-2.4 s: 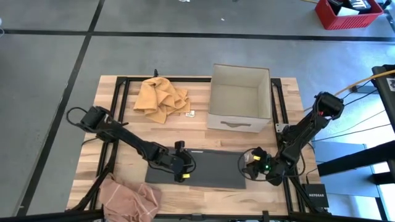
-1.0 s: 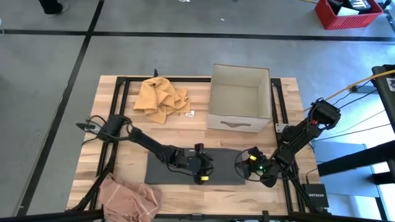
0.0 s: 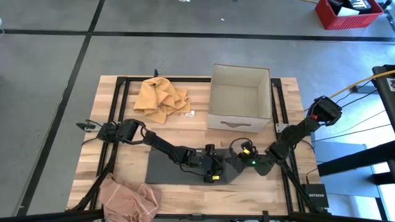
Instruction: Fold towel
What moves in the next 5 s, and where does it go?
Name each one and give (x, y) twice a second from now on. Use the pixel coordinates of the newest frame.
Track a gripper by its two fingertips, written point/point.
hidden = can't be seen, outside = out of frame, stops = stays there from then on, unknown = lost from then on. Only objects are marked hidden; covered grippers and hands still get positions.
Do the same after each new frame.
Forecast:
robot's left gripper: (221, 163)/(221, 169) (210, 159)/(209, 165) (203, 160)/(203, 167) (205, 160)/(205, 166) (187, 164)/(187, 170) (195, 162)/(195, 169) (176, 164)/(177, 170) (174, 163)/(175, 169) (175, 164)/(176, 170) stops
robot's right gripper: (225, 159)/(225, 159) (223, 156)/(223, 156) (220, 155)/(220, 155) (212, 154)/(212, 153) (211, 154)/(211, 154) (198, 159)/(198, 159) (195, 161)/(195, 161) (184, 162)/(185, 161) (180, 162)/(180, 162) (179, 163)/(181, 161) (177, 159)/(180, 158)

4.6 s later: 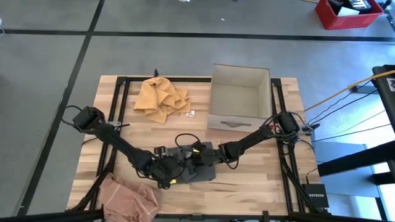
dark gray towel: (188, 163) (189, 163) (189, 163) (188, 162) (187, 164) (191, 165) (203, 166) (215, 167) (233, 165) (244, 161) (251, 158)
robot's left gripper: (170, 164)/(171, 170) (176, 166)/(177, 174) (180, 165)/(181, 172) (173, 165)/(174, 171) (178, 166)/(178, 173) (172, 157)/(173, 163) (181, 167)/(182, 174) stops
robot's right gripper: (178, 163)/(181, 161) (177, 161)/(180, 159) (187, 174)/(188, 168) (202, 171)/(202, 165) (198, 176)/(198, 169) (198, 173)/(199, 167) (226, 168)/(226, 161) (207, 168)/(211, 163) (232, 170)/(231, 164) (238, 175)/(238, 168) (252, 170)/(251, 163)

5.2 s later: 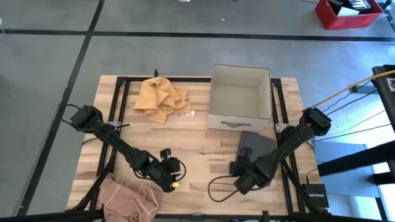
pink checked towel: (129, 201) (129, 201) (129, 201) (129, 201) (129, 201) (130, 201) (140, 196) (165, 175) (175, 161) (181, 151) (186, 153)
robot's left gripper: (179, 167)/(180, 174) (179, 168)/(180, 174) (181, 171)/(181, 179) (158, 170)/(159, 177) (142, 188)/(142, 195) (135, 187)/(134, 195) (151, 184)/(151, 184) (184, 155)/(184, 155) (175, 143)/(175, 143) (173, 133)/(173, 134) (161, 170)/(161, 170)
robot's right gripper: (237, 171)/(237, 164) (249, 175)/(249, 168) (213, 181)/(215, 173) (201, 181)/(202, 173) (203, 191)/(203, 180) stops

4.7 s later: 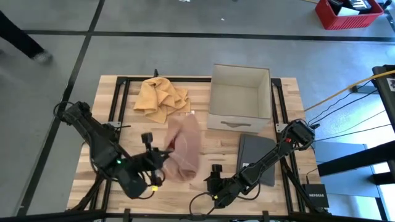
pink checked towel: (183, 149) (186, 154) (185, 155) (185, 155) (185, 155) (185, 155) (190, 155) (192, 156) stops
robot's left gripper: (173, 152)/(173, 152) (160, 174)/(161, 177) (167, 163)/(168, 170) (184, 175)/(183, 182) (185, 171)/(184, 177) (197, 166)/(197, 166) (189, 151)/(189, 151) (188, 154)/(188, 154) (176, 159)/(176, 159) (168, 149)/(170, 154) (175, 171)/(175, 177)
robot's right gripper: (204, 192)/(204, 181) (204, 192)/(204, 180) (204, 192)/(204, 181) (204, 192)/(204, 181) (203, 191)/(203, 180) (203, 175)/(205, 166) (197, 165)/(200, 153) (199, 164)/(200, 156) (206, 159)/(206, 158) (200, 164)/(200, 164) (185, 172)/(185, 172)

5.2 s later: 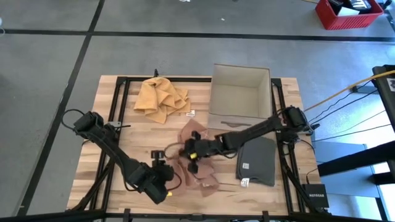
robot's left gripper: (167, 166)/(167, 172) (178, 168)/(178, 174) (176, 159)/(175, 164) (190, 158)/(190, 163) (195, 151)/(196, 157) (181, 171)/(180, 177) (190, 166)/(187, 168) (194, 170)/(190, 172) (188, 168)/(187, 173) (189, 163)/(189, 168) (191, 163)/(191, 168)
robot's right gripper: (179, 155)/(179, 154) (203, 170)/(203, 159) (210, 173)/(213, 161) (206, 177)/(208, 165) stops

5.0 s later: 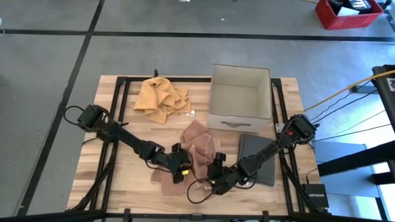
pink checked towel: (188, 161) (188, 161) (188, 161) (187, 163) (184, 169) (182, 171) (180, 169) (181, 168) (182, 167) (181, 160) (176, 144)
robot's left gripper: (191, 163)/(191, 168) (195, 172)/(193, 178) (193, 173)/(191, 179) (192, 177)/(192, 178) (183, 170)/(183, 170) (171, 143)/(171, 144) (173, 141)/(173, 141) (172, 141)/(172, 141) (172, 141)/(172, 141) (155, 133)/(155, 133) (123, 93)/(123, 94)
robot's right gripper: (205, 178)/(207, 166) (205, 178)/(207, 166) (205, 178)/(207, 166) (206, 179)/(207, 166) (222, 188)/(223, 174) (203, 182)/(204, 169) (202, 193)/(202, 182) (191, 165)/(193, 156) (187, 153)/(189, 149) (201, 151)/(201, 151) (220, 138)/(220, 137)

